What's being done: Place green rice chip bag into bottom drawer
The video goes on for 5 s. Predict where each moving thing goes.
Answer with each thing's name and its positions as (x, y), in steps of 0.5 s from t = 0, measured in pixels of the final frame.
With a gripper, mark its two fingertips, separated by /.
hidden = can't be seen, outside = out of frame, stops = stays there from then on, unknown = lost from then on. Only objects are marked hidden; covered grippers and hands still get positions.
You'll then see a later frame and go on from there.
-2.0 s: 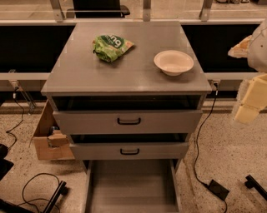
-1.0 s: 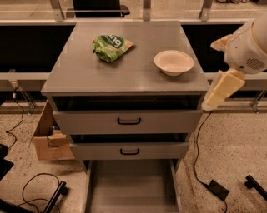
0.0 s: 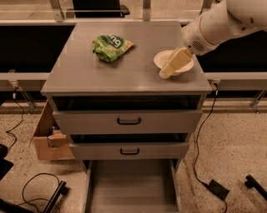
green rice chip bag: (112, 48) (112, 48) (112, 48) (112, 48) (112, 48) (112, 48) (112, 48) (111, 47) (110, 45) (108, 45) (109, 43)
robot gripper with yellow fingers: (163, 75)/(181, 30) (160, 73)/(180, 28) (149, 59)/(170, 19) (133, 45)/(154, 10) (112, 45)/(133, 12) (97, 49)/(117, 17) (92, 53)/(111, 24) (94, 53)/(110, 30) (96, 50)/(108, 35) (97, 48)/(105, 39) (103, 43)/(107, 37)

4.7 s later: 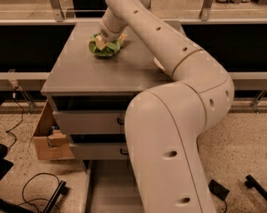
green rice chip bag: (106, 45) (111, 42) (122, 32) (141, 25) (148, 17) (147, 21) (161, 71) (181, 121) (186, 130) (174, 137) (159, 153)
robot gripper with yellow fingers: (98, 47)/(103, 40) (105, 41)/(109, 36) (120, 28)/(124, 24) (141, 19)/(144, 15) (148, 8)/(151, 6) (148, 9)/(151, 6) (164, 61)/(167, 55) (185, 113)/(188, 107) (191, 122)/(193, 117) (178, 129)/(181, 124) (164, 145)/(166, 141)

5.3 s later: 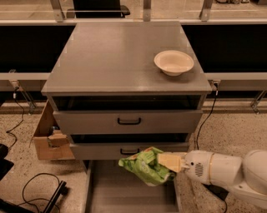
green rice chip bag: (148, 166) (134, 175) (128, 182) (125, 184) (125, 180) (126, 175) (125, 174) (123, 176) (121, 178) (124, 181) (130, 191)
robot gripper with yellow fingers: (153, 158)/(155, 155) (139, 167)/(141, 165) (132, 173)/(134, 171) (128, 175)/(130, 174) (128, 171)/(130, 171) (128, 167)/(130, 169) (128, 166)/(129, 168) (126, 168)/(127, 170) (124, 170)/(125, 172) (123, 169)/(125, 175) (120, 166)/(126, 181)

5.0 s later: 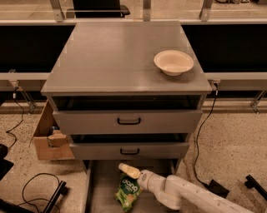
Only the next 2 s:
robot gripper with yellow fingers: (120, 166)/(126, 181) (119, 170)/(126, 184) (118, 182)/(126, 193) (118, 198)/(127, 206) outside

